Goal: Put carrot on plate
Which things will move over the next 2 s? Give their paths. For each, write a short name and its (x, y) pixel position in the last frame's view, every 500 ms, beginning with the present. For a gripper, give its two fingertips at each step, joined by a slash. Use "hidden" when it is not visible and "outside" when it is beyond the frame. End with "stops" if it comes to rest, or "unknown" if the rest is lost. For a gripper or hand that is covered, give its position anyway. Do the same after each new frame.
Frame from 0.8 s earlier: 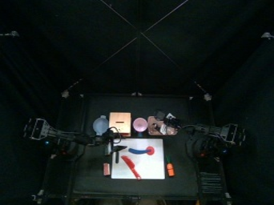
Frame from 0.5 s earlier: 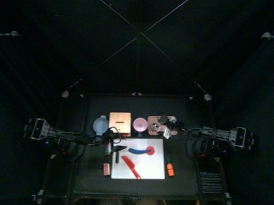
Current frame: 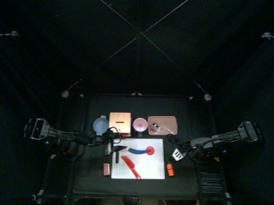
orange toy carrot: (170, 167) (170, 167) (168, 162) (166, 152) (169, 128)
robot's right gripper: (169, 161)/(173, 155) (167, 168)/(174, 163) (165, 170)/(172, 166) (163, 158)/(168, 154) (164, 127)/(170, 124)

